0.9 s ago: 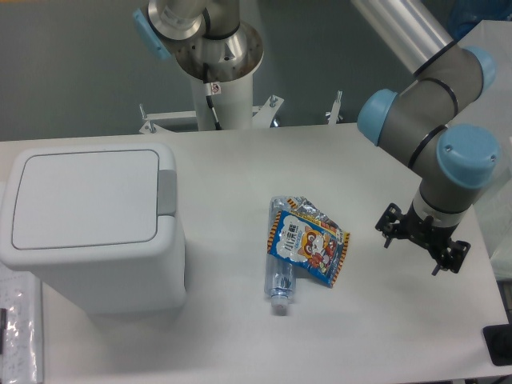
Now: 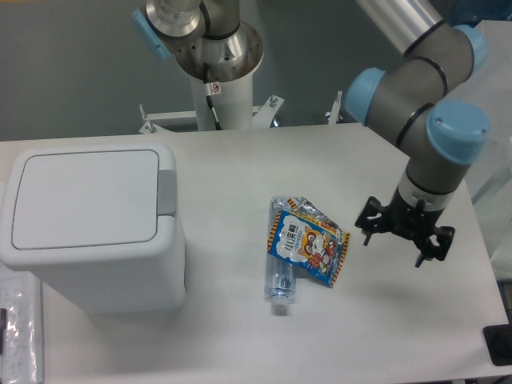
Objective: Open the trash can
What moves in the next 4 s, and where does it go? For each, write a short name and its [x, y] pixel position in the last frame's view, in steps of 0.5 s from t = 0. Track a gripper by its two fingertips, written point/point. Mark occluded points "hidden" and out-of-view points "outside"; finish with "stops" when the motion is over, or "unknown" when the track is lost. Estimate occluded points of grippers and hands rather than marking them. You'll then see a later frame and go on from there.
white trash can lid: [86, 198] [86, 198] [86, 198] [86, 198] [86, 198] [86, 198] [68, 194] [39, 188] [14, 182]
black two-finger gripper: [366, 244]/[418, 266] [322, 235]/[378, 252] [275, 223]/[337, 235] [233, 211]/[296, 221] [202, 206]/[264, 217] [174, 201]/[236, 213] [202, 215]/[264, 227] [244, 236]/[306, 249] [282, 254]/[344, 268]

